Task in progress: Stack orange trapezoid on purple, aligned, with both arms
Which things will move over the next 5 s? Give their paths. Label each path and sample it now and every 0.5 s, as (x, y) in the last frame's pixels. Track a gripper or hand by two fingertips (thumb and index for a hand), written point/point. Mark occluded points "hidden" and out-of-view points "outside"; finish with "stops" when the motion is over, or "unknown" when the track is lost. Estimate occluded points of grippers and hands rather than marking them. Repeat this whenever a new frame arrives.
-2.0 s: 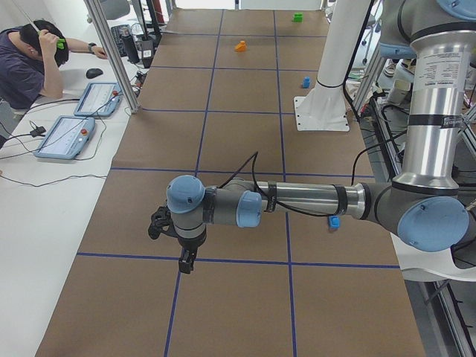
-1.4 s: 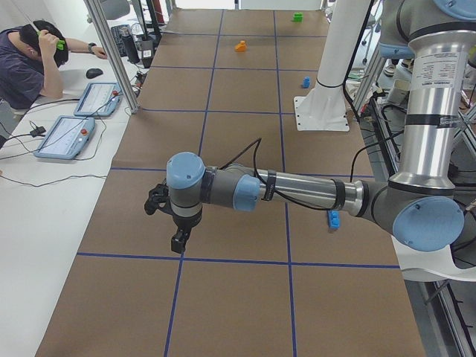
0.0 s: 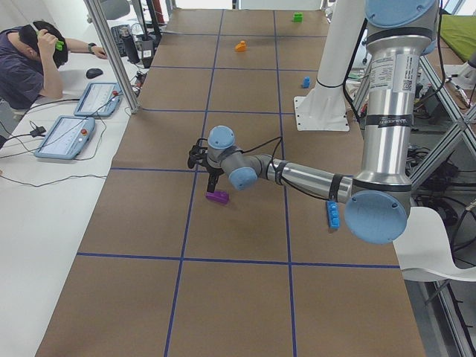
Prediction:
purple trapezoid block: (217, 196) (217, 196) (217, 196) (217, 196) (217, 196) (215, 193) (211, 169) (212, 120) (216, 113) (220, 110) (223, 108)
robot's left gripper: (211, 190)/(216, 171) (216, 196)/(222, 178) (220, 199)/(225, 182) (220, 204)/(225, 186) (220, 205)/(224, 189) (221, 198)/(223, 191) (215, 171)/(217, 165) (217, 120)/(217, 115) (223, 105)/(223, 101) (228, 108)/(228, 104) (228, 110)/(229, 106)

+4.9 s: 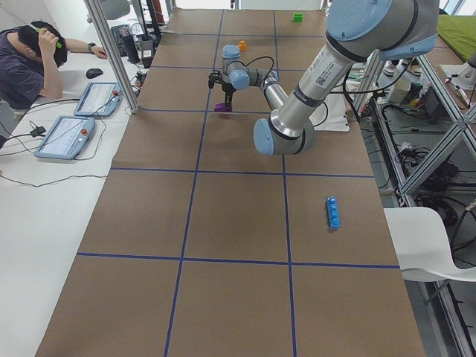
robot's left gripper: (228, 111)/(229, 106) (225, 108)/(226, 103) (222, 109)/(224, 105) (221, 110)/(225, 103) (212, 102)/(218, 91) (210, 101)/(215, 88) (210, 102)/(215, 90) (211, 107)/(215, 94) stops
robot's right gripper: (232, 10)/(232, 5) (231, 9)/(231, 5) (231, 9)/(231, 4) (230, 9)/(230, 4) (229, 11)/(229, 6) (234, 25)/(233, 19) (240, 42)/(238, 36) (242, 47)/(240, 40) (243, 50)/(240, 43) (243, 50)/(241, 45) (242, 49)/(240, 47)

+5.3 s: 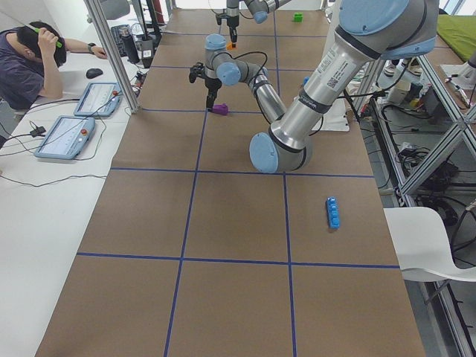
robot's left gripper: (210, 112)/(214, 99) (205, 124)/(210, 111) (200, 134)/(206, 122) (199, 139)/(205, 126) stops
robot's right gripper: (233, 48)/(232, 46) (214, 53)/(214, 50) (207, 76)/(209, 73) (208, 95)/(211, 92) (214, 100)/(217, 97) (218, 103)/(222, 99) stops

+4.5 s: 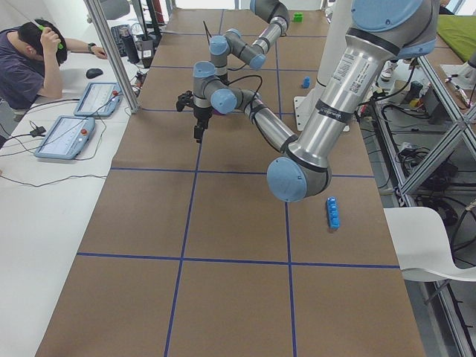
rod with green handle: (34, 23) (34, 23) (34, 23) (34, 23) (34, 23) (34, 23) (34, 23) (35, 24) (41, 24) (54, 24) (69, 24)
hand on the left: (54, 35)/(59, 39) (55, 35)/(60, 39) (56, 35)/(61, 39) (56, 35)/(61, 39) (56, 35)/(61, 39) (56, 35)/(61, 39) (56, 35)/(61, 39) (56, 36)/(61, 40) (58, 38)/(63, 43) (64, 39)/(69, 43) (69, 38)/(74, 42)
robot's left gripper: (199, 142)/(205, 130) (199, 143)/(205, 130) (199, 143)/(205, 130) (199, 143)/(205, 130) (199, 143)/(205, 130) (199, 143)/(205, 130) (199, 143)/(205, 130) (199, 143)/(205, 130) (199, 143)/(205, 130) (197, 146)/(204, 132) (186, 176)/(196, 160)
robot's right gripper: (219, 105)/(222, 101) (220, 105)/(223, 102) (219, 106)/(222, 102) (219, 106)/(222, 103) (219, 106)/(222, 102) (219, 106)/(222, 103) (219, 106)/(222, 103) (219, 108)/(221, 105) (216, 109)/(222, 102) (211, 100)/(218, 92) (211, 66)/(215, 59)

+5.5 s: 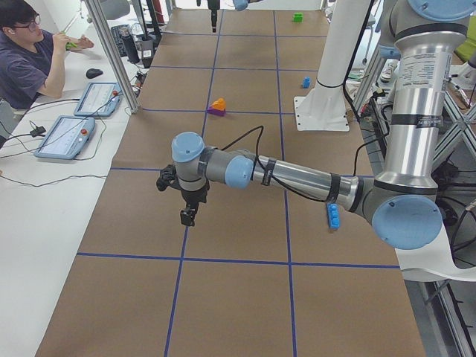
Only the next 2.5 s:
rod with green handle: (71, 22) (68, 27) (65, 33) (63, 33) stops
hand on the right: (87, 47)/(94, 45) (72, 37)/(73, 33) (56, 28)/(53, 21) (54, 27)/(50, 21) (55, 29)/(50, 23) (55, 30)/(51, 25)
robot's left gripper: (192, 224)/(203, 203) (207, 258)/(215, 234) (208, 262)/(216, 236) stops
robot's right gripper: (214, 33)/(215, 27) (226, 20)/(227, 14) (230, 12)/(233, 8) (233, 9)/(234, 6) stops

